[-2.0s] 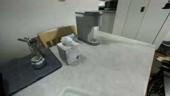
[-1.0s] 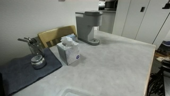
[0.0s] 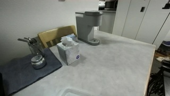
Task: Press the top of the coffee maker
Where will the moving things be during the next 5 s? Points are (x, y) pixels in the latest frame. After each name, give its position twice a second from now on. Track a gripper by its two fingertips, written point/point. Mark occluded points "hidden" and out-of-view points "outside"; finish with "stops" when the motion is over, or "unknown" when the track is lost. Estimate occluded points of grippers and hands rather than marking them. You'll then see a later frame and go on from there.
robot gripper: outside (131, 3)/(136, 4) (125, 3)/(130, 3) (124, 2)/(129, 2) (117, 2)/(121, 2) (110, 4)/(114, 4) (108, 4)/(113, 3) (107, 4)/(112, 3) (103, 4)/(108, 3) (100, 5)/(105, 3) (95, 1)/(101, 1)

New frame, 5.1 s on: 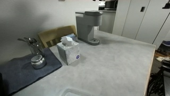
robot gripper: (94, 1)/(100, 1) (95, 1)/(101, 1) (96, 5)/(100, 4) (97, 6)/(99, 6) (97, 8)/(98, 8) (97, 8)/(98, 8) (97, 10)/(98, 10) (97, 11)/(98, 11) stops

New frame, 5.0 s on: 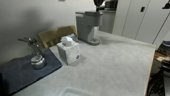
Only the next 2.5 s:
robot gripper: (97, 12)/(98, 12) (97, 12)/(98, 12) (96, 10)/(97, 10) (95, 6)/(96, 6) (94, 5)/(96, 5) (93, 4)/(97, 4)

